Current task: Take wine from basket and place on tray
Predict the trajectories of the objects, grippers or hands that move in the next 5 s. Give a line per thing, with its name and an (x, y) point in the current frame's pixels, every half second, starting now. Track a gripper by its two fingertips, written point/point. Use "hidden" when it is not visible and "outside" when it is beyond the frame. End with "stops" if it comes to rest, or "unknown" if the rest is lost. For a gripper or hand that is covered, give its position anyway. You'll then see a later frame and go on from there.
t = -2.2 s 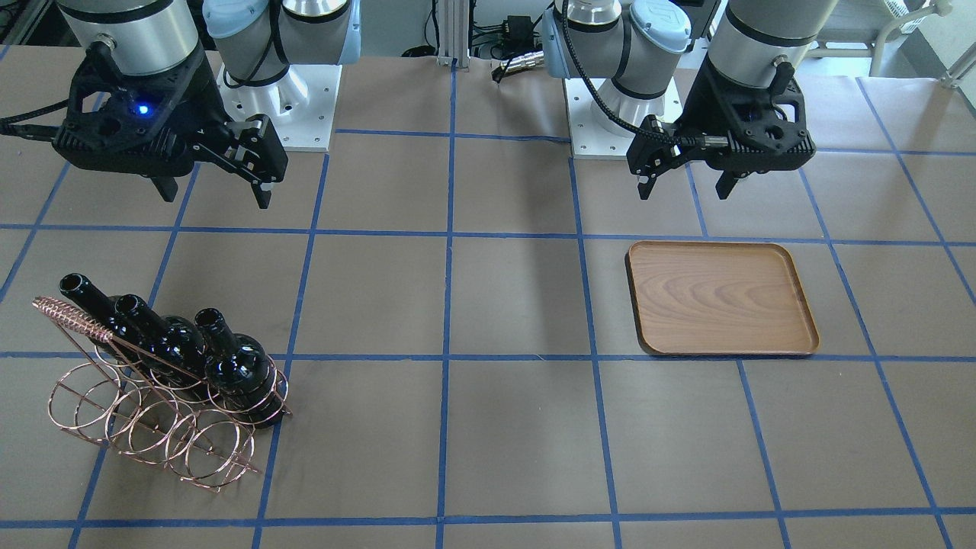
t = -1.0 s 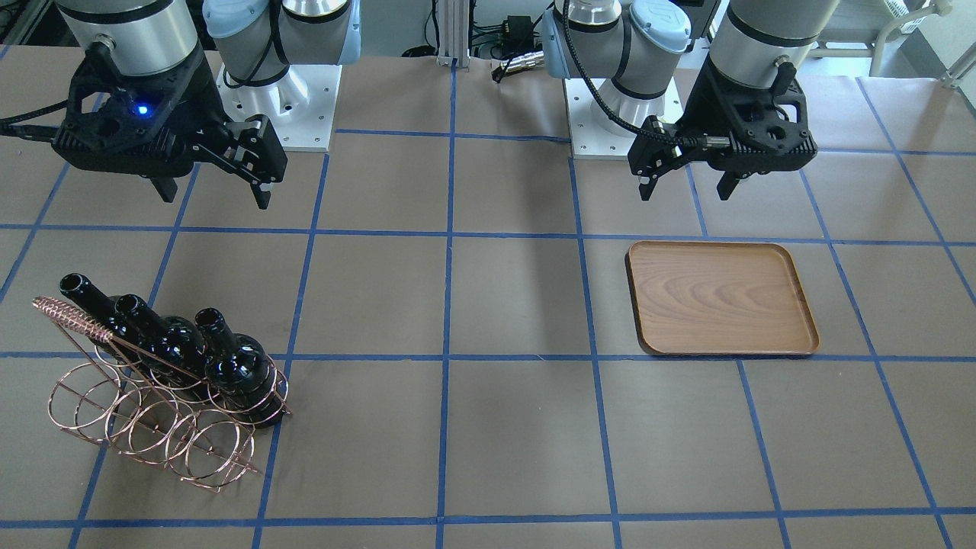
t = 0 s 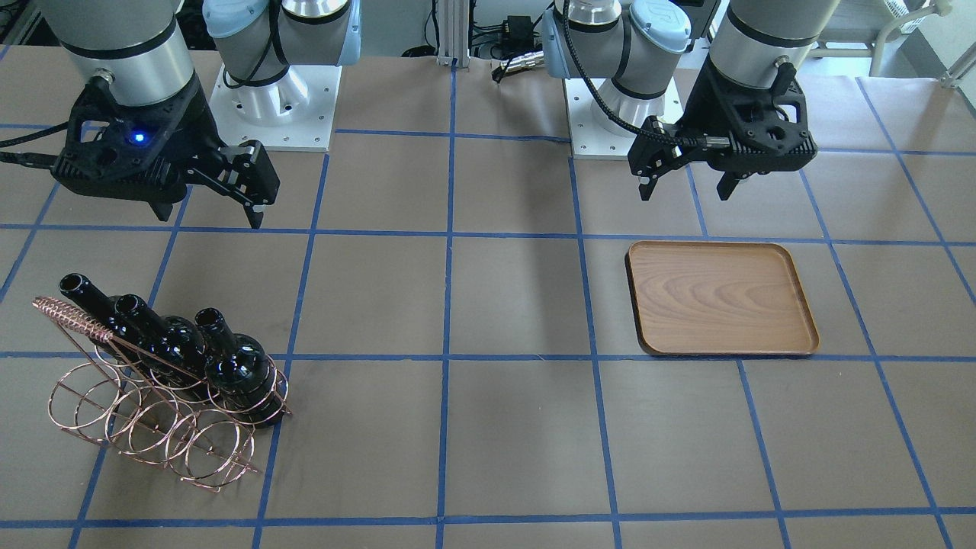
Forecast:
robot's right gripper: (260, 222)/(179, 214) (238, 232)/(158, 221) (231, 256)/(154, 245) (203, 283)/(130, 268) (176, 300)/(110, 283) (171, 313)/(119, 300) (172, 325)/(126, 314) (164, 330)/(139, 325) (168, 329)/(137, 323) (176, 323)/(137, 316) (182, 314)/(145, 308)

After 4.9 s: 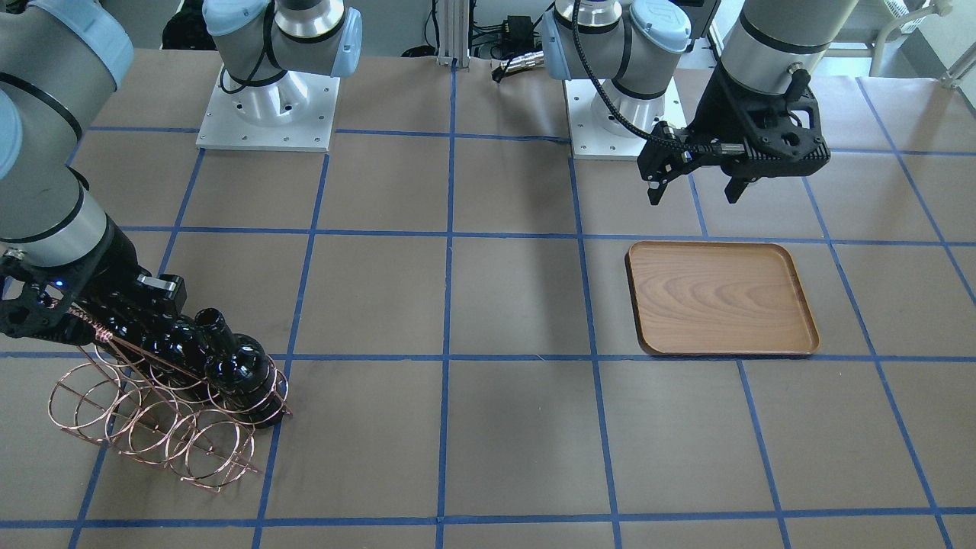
dark wine bottle: (172, 345) (172, 345) (172, 345) (172, 345) (172, 345) (172, 345) (161, 330) (169, 305) (215, 259) (278, 233) (368, 241)
robot's left gripper: (727, 198)/(656, 201) (727, 198)/(656, 200) (727, 198)/(656, 200) (728, 197)/(657, 200) (727, 197)/(656, 200) (727, 198)/(657, 202) (727, 198)/(657, 202) (728, 198)/(657, 202) (728, 195)/(657, 198) (730, 190)/(659, 193) (745, 188)/(674, 193)
robot's right gripper: (180, 316)/(142, 310) (183, 310)/(151, 306) (184, 307)/(155, 303) (180, 307)/(157, 304) (183, 308)/(151, 304) (180, 310)/(152, 306) (167, 306)/(142, 303) (139, 241)/(110, 237) (177, 174)/(147, 170) (278, 156)/(251, 151) (380, 163)/(355, 156)

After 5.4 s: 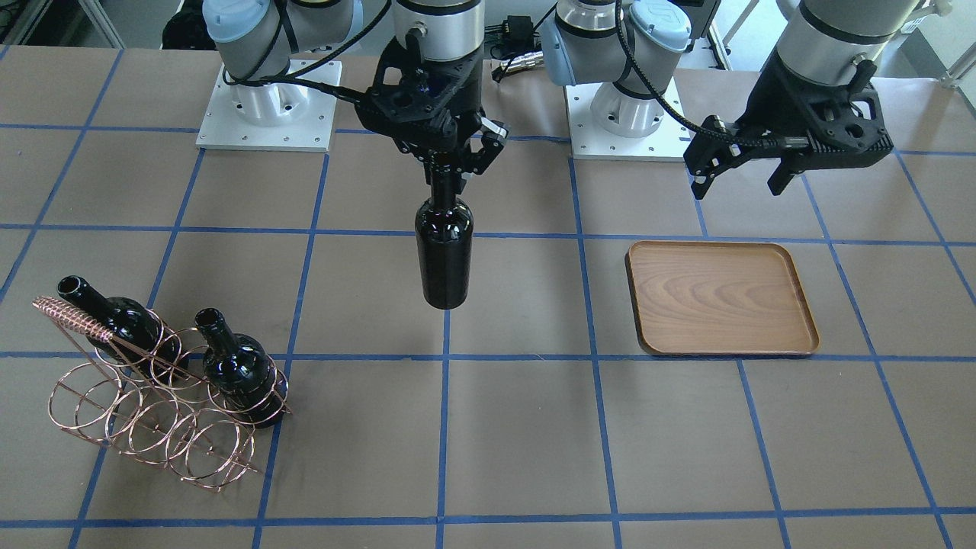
dark wine bottle: (444, 247) (467, 256) (490, 264) (513, 272) stops
robot's left gripper: (770, 190)/(700, 195) (768, 188)/(698, 193) (767, 187)/(697, 191) (766, 186)/(696, 191) (768, 188)/(698, 193) (761, 196)/(692, 201) (689, 199)/(616, 197) (591, 207)/(521, 196) (563, 234)/(499, 222) (553, 248)/(502, 237) (542, 248)/(513, 242)
robot's right gripper: (457, 187)/(434, 180) (510, 204)/(489, 196) (528, 220)/(507, 212) (535, 225)/(515, 217) (540, 231)/(502, 218) (474, 243)/(405, 230) (331, 242)/(252, 237) (284, 240)/(201, 233) (255, 246)/(172, 236) (249, 247)/(166, 236) (241, 249)/(159, 237)

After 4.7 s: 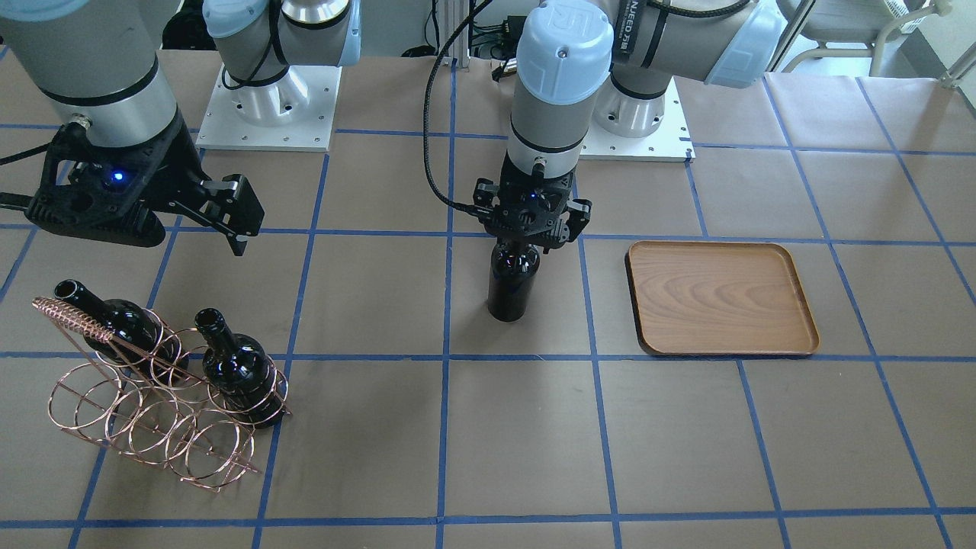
dark wine bottle: (514, 273) (514, 273) (514, 273) (514, 273) (515, 273) (515, 273) (547, 271) (628, 270) (711, 272) (742, 266) (747, 267)
robot's left gripper: (550, 248)/(504, 238) (534, 246)/(521, 244) (537, 245)/(518, 241) (557, 245)/(499, 233) (545, 241)/(505, 233) (534, 240)/(513, 235) (554, 234)/(531, 230) (661, 229)/(636, 225) (756, 230)/(732, 227) (795, 228)/(772, 225) (798, 235)/(776, 232)

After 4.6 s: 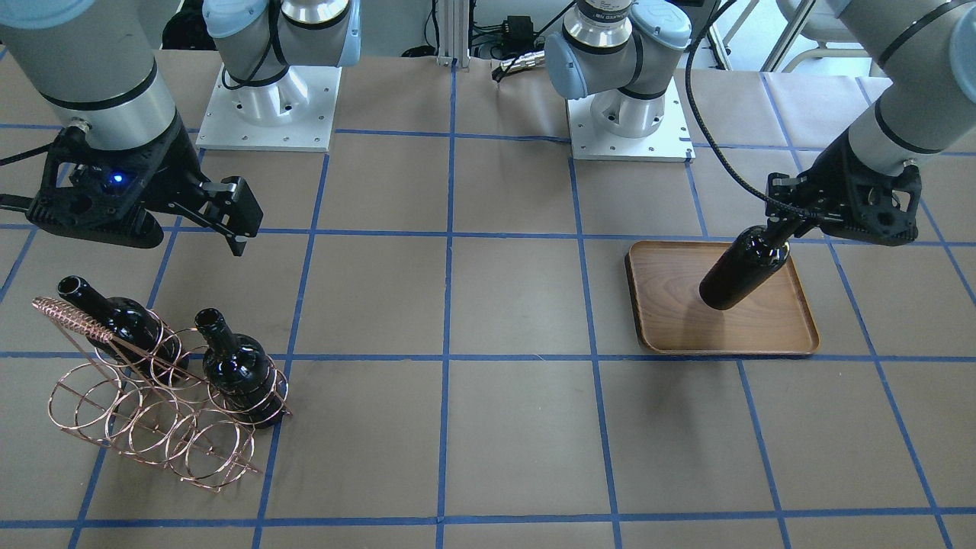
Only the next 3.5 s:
robot's left gripper: (797, 229)/(774, 226) (798, 237)/(775, 233) (801, 243)/(779, 240) (819, 242)/(772, 237) (853, 196)/(785, 201) (783, 178)/(710, 185) (710, 177)/(637, 174) (692, 173)/(618, 169)

